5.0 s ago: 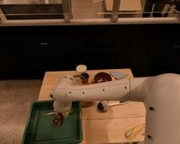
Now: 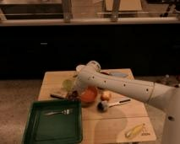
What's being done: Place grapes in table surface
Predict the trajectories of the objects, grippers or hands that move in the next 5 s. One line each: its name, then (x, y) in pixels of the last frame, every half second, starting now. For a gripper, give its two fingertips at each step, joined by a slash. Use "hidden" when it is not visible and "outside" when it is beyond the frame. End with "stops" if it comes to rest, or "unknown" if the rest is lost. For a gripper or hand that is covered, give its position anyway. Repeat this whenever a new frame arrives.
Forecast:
bunch of dark red grapes: (72, 96) (74, 96) (75, 97) (77, 98) (78, 98) (80, 99) (81, 100) (83, 100) (84, 101) (86, 102) (87, 102)
robot's right gripper: (75, 92)/(74, 92) (76, 92)/(74, 91) (76, 92)/(75, 92) (77, 92)/(76, 92) (79, 94)/(77, 93) (80, 95)/(79, 94) (82, 96)/(80, 95) (83, 96)/(82, 96) (85, 98)/(83, 97) (86, 98)/(85, 98) (87, 99)/(86, 99)

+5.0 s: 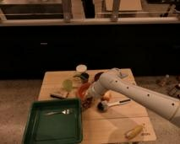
bunch of dark red grapes: (87, 102) (88, 103) (88, 103) (89, 103) (89, 104) (90, 104) (91, 105) (91, 105) (92, 105) stops
robot's right gripper: (87, 99)/(86, 99) (88, 100)/(87, 100) (89, 101)/(87, 101) (89, 102)/(88, 101) (90, 103)/(88, 102) (90, 103)/(89, 102) (91, 103)/(89, 103) (91, 104)/(90, 103) (91, 104)/(90, 103) stops

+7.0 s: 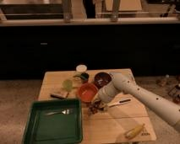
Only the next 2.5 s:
bunch of dark red grapes: (95, 107) (97, 109) (99, 113) (102, 117) (102, 119) (102, 120)
robot's right gripper: (95, 105)/(92, 103) (96, 106)/(95, 105) (99, 110)/(98, 110) (104, 118)/(98, 113) (110, 123)/(94, 113) (111, 124)/(93, 113)

